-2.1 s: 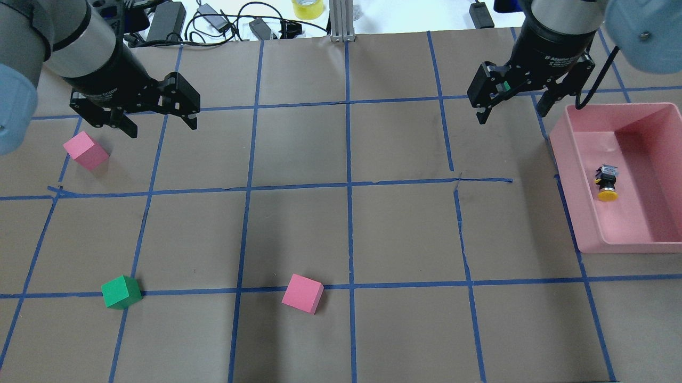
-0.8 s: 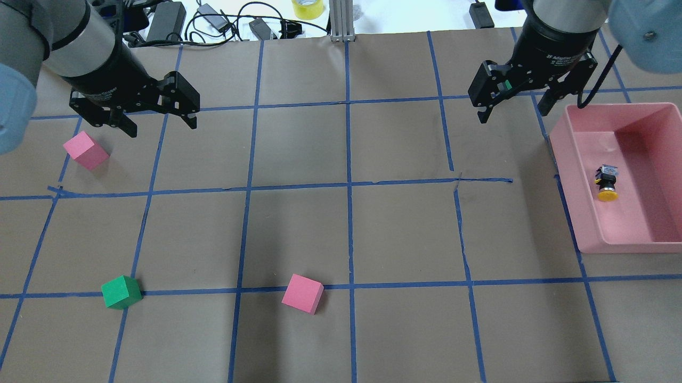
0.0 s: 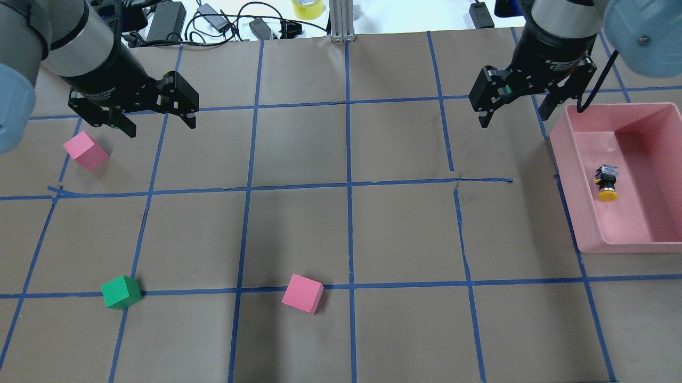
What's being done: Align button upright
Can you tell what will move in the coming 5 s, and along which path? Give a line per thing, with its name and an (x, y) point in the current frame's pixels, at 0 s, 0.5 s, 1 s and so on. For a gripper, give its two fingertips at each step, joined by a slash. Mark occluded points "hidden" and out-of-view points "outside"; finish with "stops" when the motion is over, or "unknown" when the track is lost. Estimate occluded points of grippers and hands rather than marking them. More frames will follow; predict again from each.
robot's right gripper: (484, 123)/(539, 116) (510, 118)/(567, 112) (567, 112)/(623, 115) (597, 125)/(651, 132) (610, 140)/(659, 148) (604, 159)/(651, 170) (600, 173)/(645, 185) (592, 179)/(636, 192) (588, 181)/(631, 194) (587, 185)/(627, 197) (596, 190)/(615, 196)

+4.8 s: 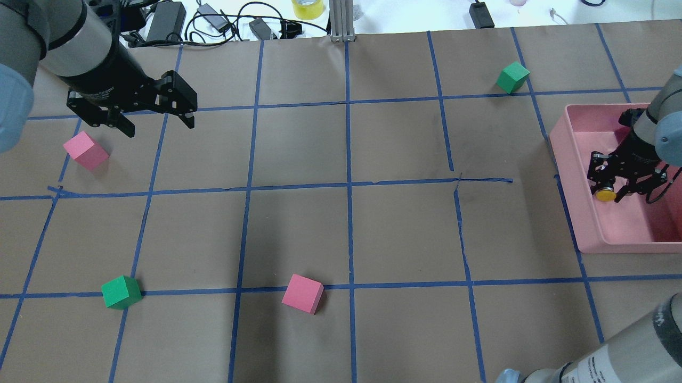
yellow-capped black push button: (605, 184) (609, 178) (623, 151) (637, 122) (540, 126) (442, 131) (367, 141) (355, 146) (344, 151) (337, 153) (337, 153)
robot's left gripper: (135, 132)/(190, 124) (135, 133)/(190, 124) (135, 132)/(190, 124) (135, 133)/(190, 124) (135, 133)/(190, 124) (138, 137)/(192, 129) (146, 147)/(198, 141) (150, 148)/(201, 142) (151, 151)/(202, 146) (154, 152)/(204, 146) (156, 150)/(206, 144)
robot's right gripper: (591, 189)/(619, 198) (605, 180)/(624, 186) (627, 156)/(647, 162) (628, 131)/(650, 133) (526, 117)/(546, 114) (418, 135)/(436, 134) (361, 150)/(378, 151) (338, 160)/(354, 161) (335, 162)/(351, 163) (331, 163)/(347, 163) (321, 155)/(357, 153)

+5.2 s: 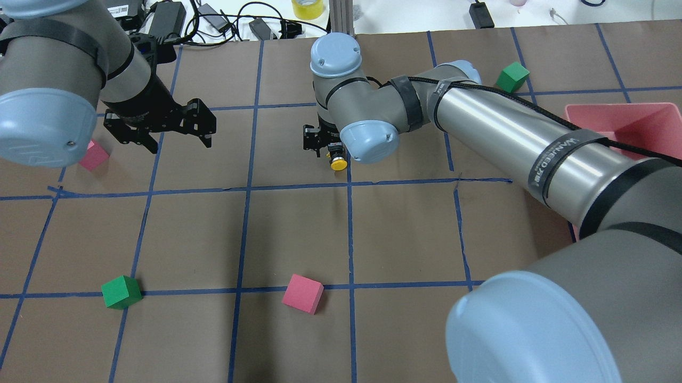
yellow-capped black push button: (337, 153) (337, 153) (337, 153) (337, 153) hidden hidden hidden hidden hidden (338, 154) (362, 172)
robot's left gripper: (163, 146)/(213, 141) (202, 149)/(248, 144) (243, 152)/(286, 149) (283, 158)/(322, 154) (309, 160)/(345, 154) (317, 160)/(350, 155) (324, 161)/(350, 157) (331, 159)/(346, 157) (330, 145)/(346, 142) (330, 159)/(346, 152) (362, 182)/(372, 168)
robot's right gripper: (325, 151)/(363, 148) (392, 119)/(435, 114) (438, 111)/(490, 106) (446, 114)/(499, 109) (455, 111)/(510, 105) (465, 107)/(522, 101) (470, 110)/(527, 103) (472, 119)/(530, 112) (473, 120)/(531, 113) stops

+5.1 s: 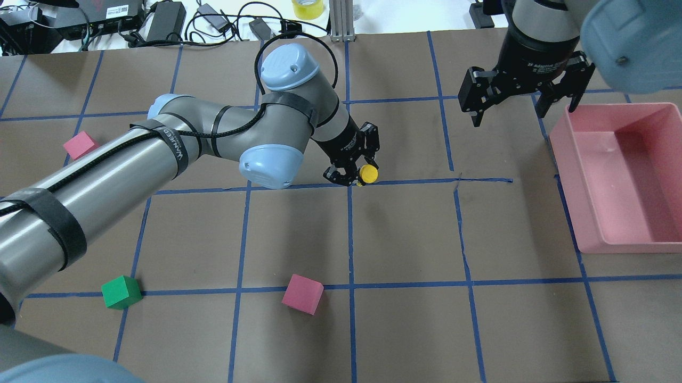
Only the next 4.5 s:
yellow-capped black push button: (365, 174) (356, 173) (352, 172) stops
robot's left gripper: (362, 183)/(371, 169) (354, 176)/(360, 160) (353, 178)/(359, 164) (350, 178)/(356, 163) (342, 183)/(355, 152) (306, 165)/(329, 132) (237, 157)/(280, 143) (188, 111)/(242, 103) (178, 94)/(236, 88) (180, 99)/(239, 94)
robot's right gripper: (479, 122)/(537, 114) (480, 122)/(539, 114) (480, 122)/(539, 114) (480, 122)/(539, 114) (480, 122)/(539, 114) (479, 124)/(537, 115) (472, 130)/(529, 120) (465, 140)/(521, 131) stops

